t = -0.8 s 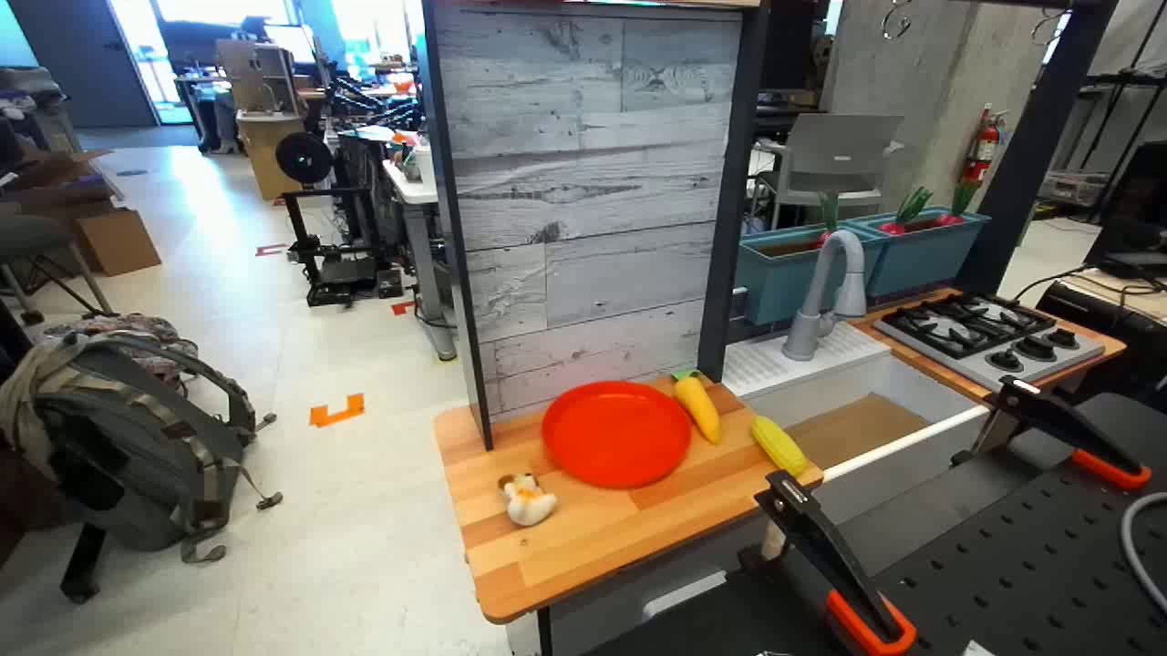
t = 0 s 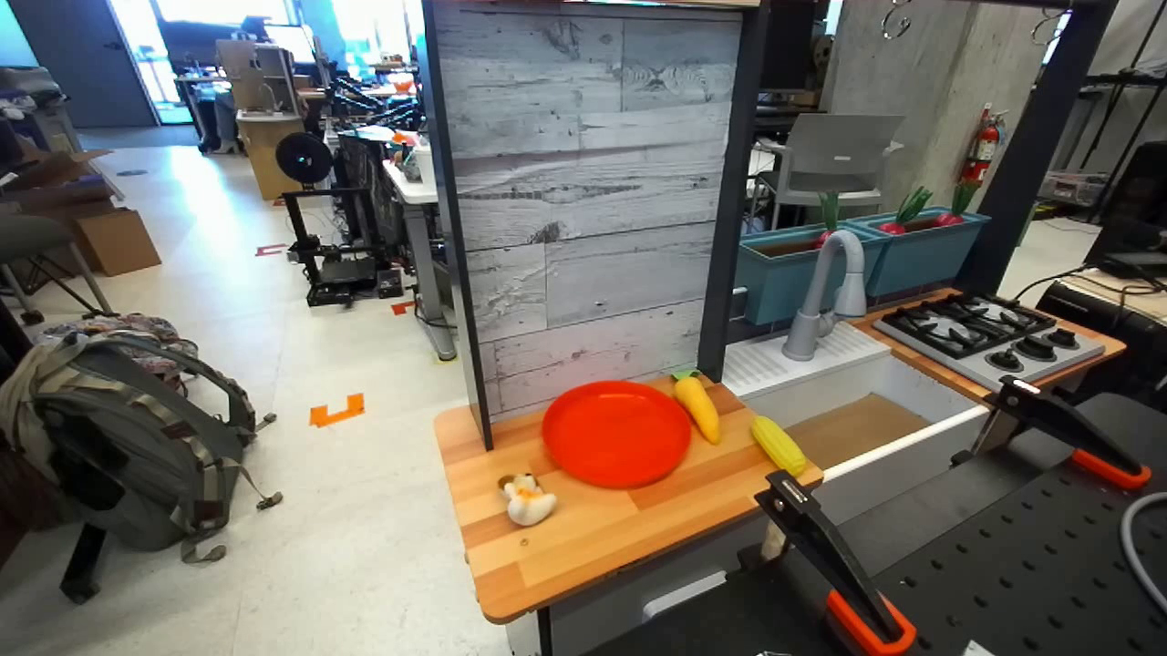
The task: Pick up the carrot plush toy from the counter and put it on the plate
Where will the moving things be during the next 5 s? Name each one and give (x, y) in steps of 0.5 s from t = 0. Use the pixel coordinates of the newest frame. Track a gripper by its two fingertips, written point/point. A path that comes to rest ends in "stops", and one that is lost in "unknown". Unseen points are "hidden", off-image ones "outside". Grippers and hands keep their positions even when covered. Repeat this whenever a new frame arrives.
gripper: outside outside outside (1029, 135)/(961, 119) (917, 226)/(852, 215) (816, 300)/(755, 297) (771, 350)/(711, 350) (752, 375)/(692, 376) (747, 374)/(688, 374) (741, 382)/(683, 383) (735, 393)/(694, 396)

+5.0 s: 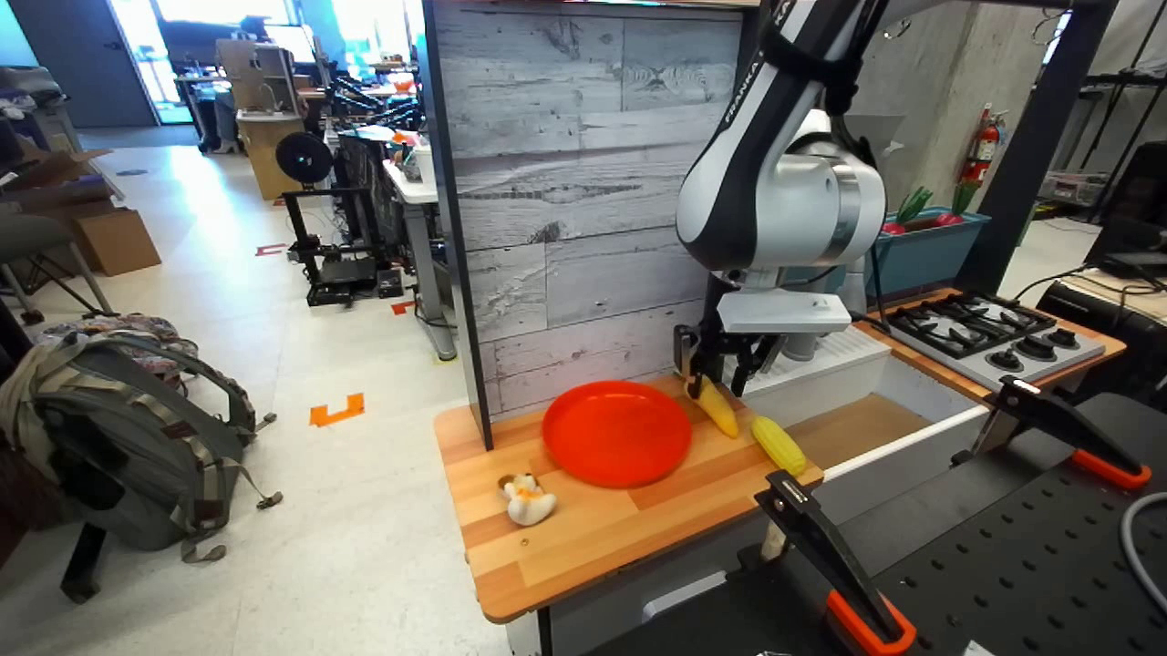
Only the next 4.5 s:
orange carrot plush toy: (711, 403) (716, 395) (720, 388) (692, 385) (663, 382) (640, 384) (639, 410) (638, 430) stops
gripper: (735, 393)/(694, 396) (725, 391)/(716, 392) (720, 384)/(714, 385) (708, 363)/(702, 363) (645, 358)/(639, 358) (641, 383)/(635, 383) (643, 418)/(638, 419) (646, 423)/(625, 426) (664, 408)/(611, 413) (693, 396)/(631, 405)

